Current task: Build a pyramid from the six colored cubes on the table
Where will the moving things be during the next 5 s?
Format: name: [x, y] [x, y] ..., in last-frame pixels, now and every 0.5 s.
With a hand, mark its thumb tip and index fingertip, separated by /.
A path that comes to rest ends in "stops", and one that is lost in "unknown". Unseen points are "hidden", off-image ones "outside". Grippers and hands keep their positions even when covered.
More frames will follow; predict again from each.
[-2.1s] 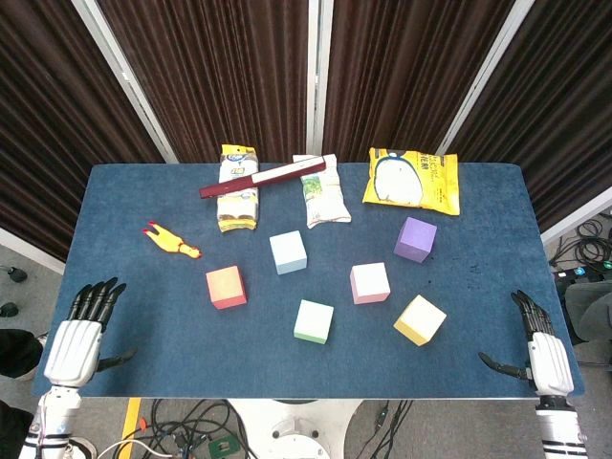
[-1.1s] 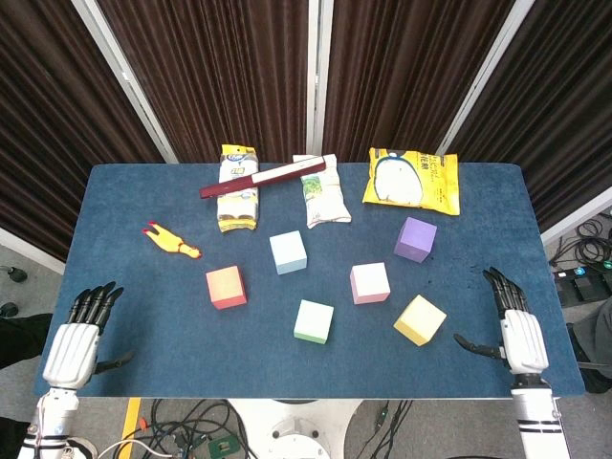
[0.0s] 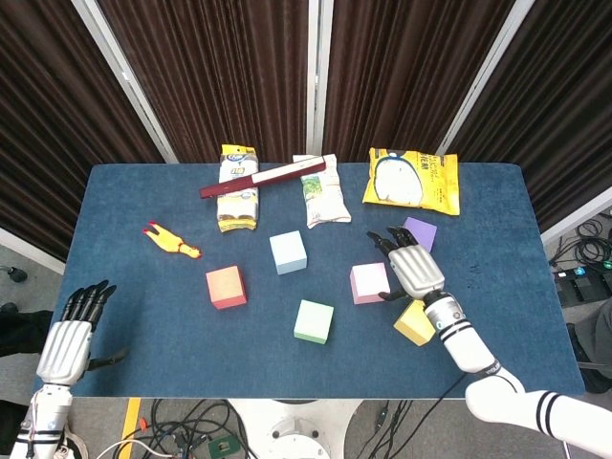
pink cube: [370, 283] [371, 284] [371, 283] [367, 279] [357, 277] [348, 278] [347, 278] [348, 281] stops
right robot hand: [379, 295]/[367, 232] [375, 299]/[358, 240] [372, 299]/[352, 241] [369, 295]/[352, 234] [358, 293]/[345, 229] [347, 292]/[334, 230] [344, 292]/[333, 230] [346, 294]/[334, 233] [349, 299]/[334, 238] stops

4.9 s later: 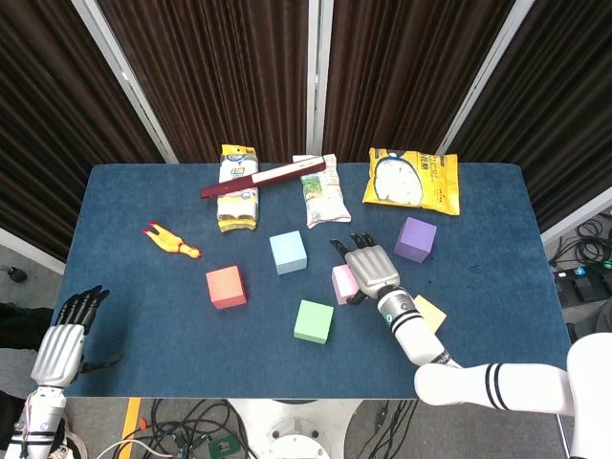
green cube: [314, 321] [314, 321] [314, 321] [314, 321] [314, 321] [314, 321] [314, 321] [313, 320] [308, 312] [309, 289] [315, 279]
right robot hand: [347, 302]/[330, 240] [345, 300]/[331, 238] [351, 299]/[336, 239] [342, 309]/[324, 243] [320, 327]/[298, 264] [311, 337]/[288, 273] [310, 341]/[287, 278] [310, 340]/[288, 277] [306, 330]/[281, 268] [308, 306]/[279, 246] [315, 296]/[282, 239]

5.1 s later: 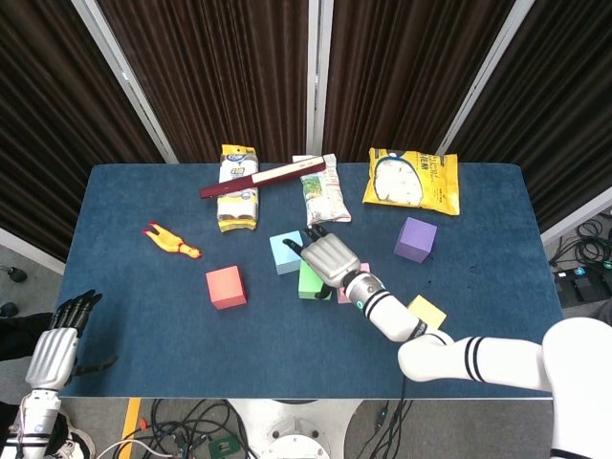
right robot hand: [316, 296]/[283, 240] [321, 296]/[289, 243] [323, 295]/[292, 240] [324, 296]/[292, 244] [328, 298]/[295, 246] [328, 300]/[295, 247] [347, 284]/[321, 224] [320, 273]/[295, 214] [293, 270]/[267, 214] [287, 270]/[260, 217] [289, 269]/[261, 215]

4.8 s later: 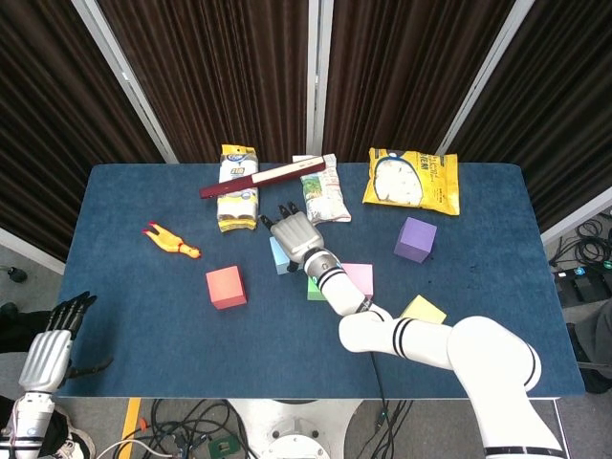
light blue cube: [288, 252] [288, 252] [290, 251] [292, 249] [292, 248] [291, 241] [328, 239] [388, 257] [393, 275] [392, 284] [392, 286]
right robot hand: [289, 270]/[261, 216] [288, 267]/[261, 214] [288, 266]/[261, 212] [290, 268]/[262, 214] [291, 267]/[264, 214] [289, 260]/[262, 202] [327, 259]/[305, 194] [384, 276]/[372, 211] [389, 293]/[378, 230] [387, 302]/[377, 240] [386, 304]/[377, 241]

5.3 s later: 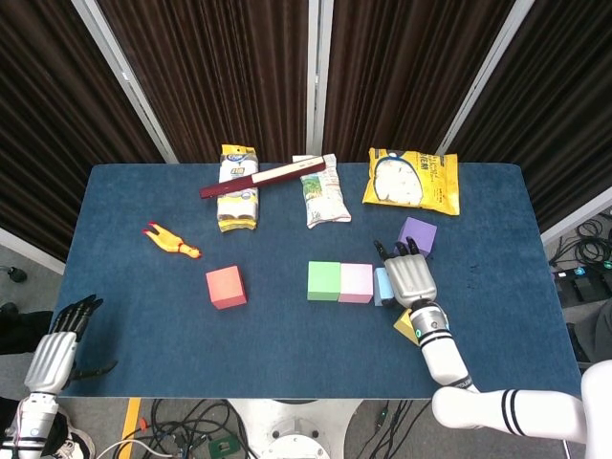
robot's right hand: [392, 288] [391, 283] [397, 280] [398, 284] [399, 287] [393, 286] [395, 289] [391, 285] [388, 276] [386, 281] [384, 273]

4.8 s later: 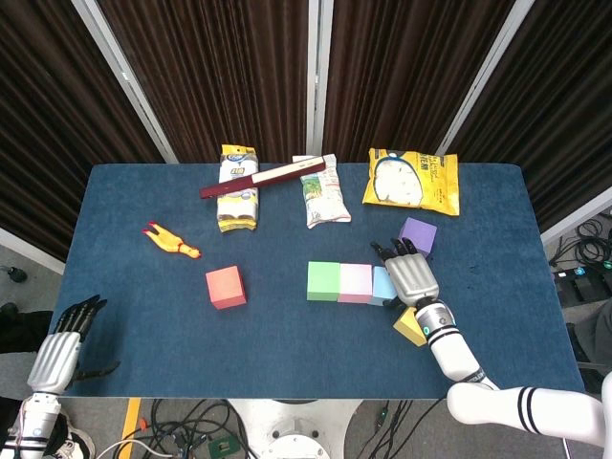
yellow cube: [420, 320] [420, 320] [420, 320] [420, 320] [420, 320] [420, 320] [420, 320] [422, 321] [433, 327] [449, 342] [452, 345]
left robot hand: [120, 361]/[107, 300] [121, 361]/[108, 299] [121, 359]/[109, 297] [123, 357]/[112, 293] [128, 354]/[117, 291] [129, 355]/[118, 292] [129, 356]/[118, 292] [131, 356]/[119, 293] [134, 356]/[121, 294] stops
right robot hand: [383, 304]/[371, 243] [382, 304]/[370, 244] [392, 313]/[374, 251] [417, 329]/[387, 268] [428, 340]/[387, 289] [426, 349]/[379, 302] [427, 348]/[381, 310] [431, 349]/[385, 312] [447, 357]/[403, 308] [462, 362]/[423, 308] [467, 362]/[431, 304]

